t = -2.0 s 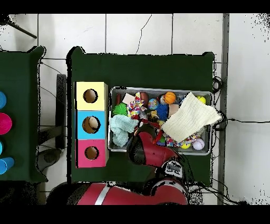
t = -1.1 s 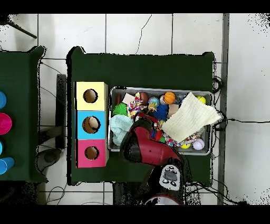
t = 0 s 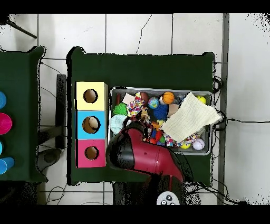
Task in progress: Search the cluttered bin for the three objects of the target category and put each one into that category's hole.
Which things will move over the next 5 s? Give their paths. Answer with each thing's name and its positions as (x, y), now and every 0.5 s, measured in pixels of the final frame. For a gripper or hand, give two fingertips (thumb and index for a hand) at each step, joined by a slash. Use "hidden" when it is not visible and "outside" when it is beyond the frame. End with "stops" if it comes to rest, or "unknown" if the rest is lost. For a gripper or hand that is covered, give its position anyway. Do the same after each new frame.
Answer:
small tan animal figurine: (145, 115) (135, 125) (119, 135) (102, 150) (101, 162) (100, 166) (94, 172) (97, 173) (100, 170) (98, 170) (99, 161)
gripper: (144, 117)/(144, 117) (134, 127)/(134, 127) (115, 137)/(115, 137) (100, 154)/(100, 154) (102, 163)/(102, 163) (101, 167)/(101, 167) (90, 174)/(90, 174) (97, 176)/(97, 176) (100, 169)/(100, 169) (97, 170)/(97, 170) (99, 159)/(99, 159)

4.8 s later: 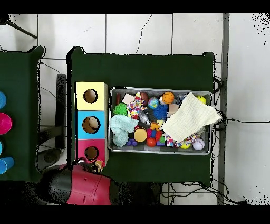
small tan animal figurine: (98, 165) (99, 155) (98, 151) (98, 149) (96, 150) (93, 150) (89, 153) (92, 153) stops
gripper: (98, 165)/(98, 165) (99, 155)/(99, 155) (98, 151)/(98, 151) (98, 149)/(98, 149) (95, 150)/(95, 150) (92, 150)/(92, 150) (88, 153)/(88, 153) (95, 154)/(95, 154) (95, 153)/(95, 153) (93, 150)/(100, 156) (95, 150)/(102, 156)

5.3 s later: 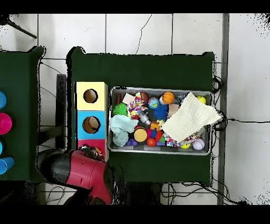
gripper: (98, 148)/(105, 155) (100, 143)/(107, 150) (103, 137)/(109, 144) (127, 130)/(133, 137) (139, 125)/(146, 131) (140, 123)/(147, 129) (149, 119)/(156, 124) (159, 112)/(167, 117) (164, 105)/(172, 109) (165, 100)/(174, 104) (165, 98)/(174, 101)

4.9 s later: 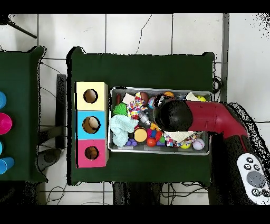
bystander's hand: outside outside (41, 17)/(45, 19) (38, 32)/(41, 36) (36, 33)/(40, 38) (36, 33)/(40, 37) (37, 34)/(41, 38) (36, 30)/(39, 34) (30, 20)/(34, 23) outside outside
gripper: (165, 98)/(174, 102) (169, 97)/(178, 100) (180, 94)/(189, 97) (188, 97)/(197, 101) (186, 99)/(194, 102) (181, 101)/(190, 103) (174, 103)/(183, 105) (173, 107)/(181, 108) (173, 107)/(181, 109) (178, 110)/(187, 112) (168, 118)/(175, 121)

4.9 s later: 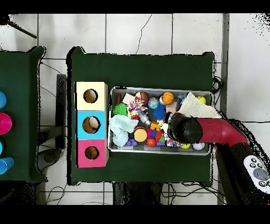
gripper: (171, 115)/(179, 118) (151, 127)/(159, 128) (140, 128)/(148, 128) (148, 129)/(157, 130) (157, 126)/(165, 128) (151, 127)/(159, 128) (150, 128)/(157, 129) (152, 127)/(159, 128) (153, 126)/(160, 128) (154, 125)/(161, 127) (155, 124)/(162, 126)

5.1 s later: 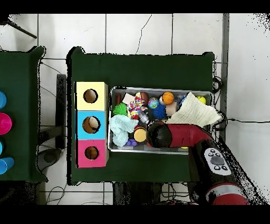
gripper: (155, 123)/(163, 126) (154, 123)/(161, 126) (150, 128)/(157, 131) (155, 122)/(163, 125) (152, 113)/(160, 115) (147, 109)/(155, 110) (149, 109)/(157, 110) (155, 109)/(163, 112) (159, 109)/(167, 112) (160, 113)/(168, 115) (160, 120)/(167, 122)

